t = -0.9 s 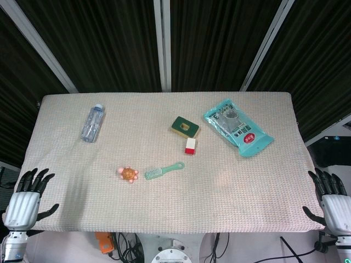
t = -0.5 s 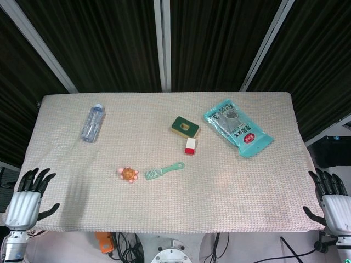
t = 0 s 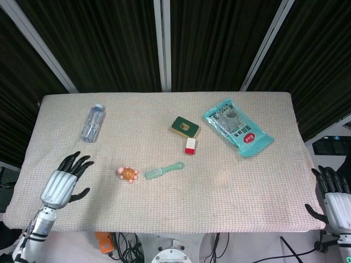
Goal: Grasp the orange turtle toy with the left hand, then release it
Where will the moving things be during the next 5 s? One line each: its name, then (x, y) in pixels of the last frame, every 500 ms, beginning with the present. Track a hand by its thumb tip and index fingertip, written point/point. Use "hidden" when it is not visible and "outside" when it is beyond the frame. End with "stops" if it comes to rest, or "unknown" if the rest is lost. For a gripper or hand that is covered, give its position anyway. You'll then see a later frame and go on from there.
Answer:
left robot hand: (89, 189)/(93, 162) (121, 182)/(130, 164) (125, 181)/(132, 167) (128, 182)/(131, 173) (127, 183)/(129, 174) (126, 183)/(127, 174) (126, 184)/(124, 175) (124, 185)/(128, 169) (124, 184)/(131, 166) (125, 181)/(130, 169) (126, 179)/(128, 170)
right robot hand: (306, 205)/(312, 169) (310, 205)/(319, 169) (311, 205)/(319, 170) (313, 205)/(321, 170) stops

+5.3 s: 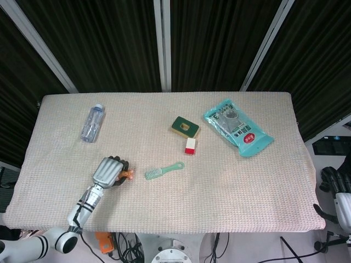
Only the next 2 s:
left robot hand: (126, 178)/(126, 170) (123, 179)/(130, 164) (124, 179)/(124, 171) (119, 179)/(122, 166) (97, 180)/(100, 150)

